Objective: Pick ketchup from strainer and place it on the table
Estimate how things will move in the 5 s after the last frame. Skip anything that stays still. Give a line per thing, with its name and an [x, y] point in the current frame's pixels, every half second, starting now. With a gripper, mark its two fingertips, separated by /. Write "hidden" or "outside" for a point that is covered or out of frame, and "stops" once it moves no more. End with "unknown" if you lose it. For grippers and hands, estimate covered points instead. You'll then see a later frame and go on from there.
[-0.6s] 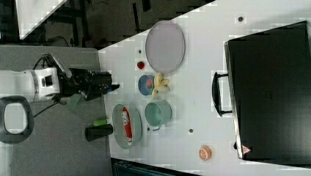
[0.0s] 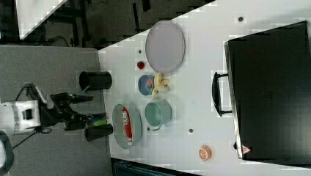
red ketchup bottle: [126, 124] [126, 124] [126, 124] [127, 124] [127, 124] [127, 125] [124, 125] [104, 123] [96, 117] [115, 100] [151, 97]
black robot gripper: [106, 115]/[93, 98] [97, 121]/[87, 114] [98, 123]/[90, 122] [114, 119]/[105, 118] [129, 114]/[121, 115] [130, 116]/[121, 116] [128, 117]/[120, 118] [109, 115]/[100, 116] [102, 108]/[91, 108] [121, 90]/[109, 90] [158, 88]/[146, 87]

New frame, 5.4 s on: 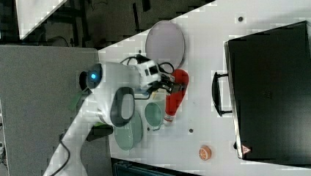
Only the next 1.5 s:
red ketchup bottle: [176, 94] [179, 107] [179, 105] [176, 105]
black robot gripper: [185, 87]/[173, 85] [188, 101]/[175, 98] [179, 99]/[166, 94] [152, 85]/[138, 73]

